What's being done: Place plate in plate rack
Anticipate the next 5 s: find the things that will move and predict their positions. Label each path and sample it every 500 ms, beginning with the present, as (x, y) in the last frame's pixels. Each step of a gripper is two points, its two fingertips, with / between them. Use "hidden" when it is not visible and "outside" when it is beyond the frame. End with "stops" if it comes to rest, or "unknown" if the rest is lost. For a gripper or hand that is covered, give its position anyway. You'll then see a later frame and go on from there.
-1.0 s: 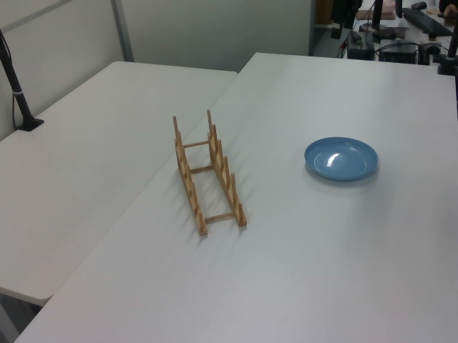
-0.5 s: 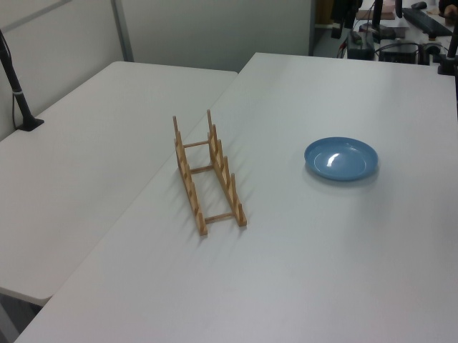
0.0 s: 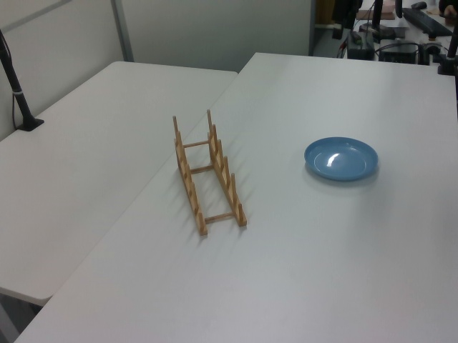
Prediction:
blue plate: (341, 159) (341, 159) (341, 159) (341, 159) (341, 159) (335, 158) (330, 157) (310, 118) (279, 72) (246, 71) (214, 84)
gripper: (347, 29)/(336, 39) (357, 37)/(360, 49) (345, 83)/(347, 98) (346, 111)/(347, 125) (343, 126)/(341, 140) (340, 137)/(339, 140) (336, 139)/(336, 140) (319, 94)/(319, 94) (295, 49)/(294, 50) (269, 36)/(268, 37) (243, 59)/(242, 60)

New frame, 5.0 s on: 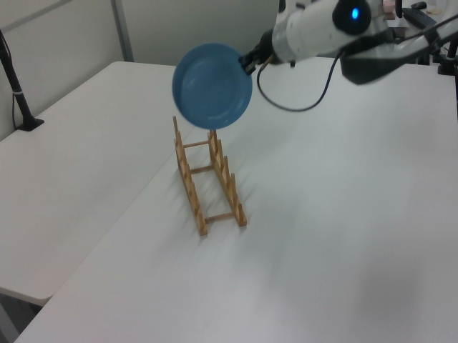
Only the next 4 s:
blue plate: (212, 86) (198, 103) (197, 116) (202, 128) (209, 145) stops
gripper: (242, 61)/(241, 62) (231, 80)/(230, 81) (230, 94)/(228, 95) (234, 105)/(233, 106) (244, 101)/(226, 117) (254, 86)/(226, 102) (297, 55)/(268, 67) (366, 31)/(344, 42) (356, 27)/(342, 38)

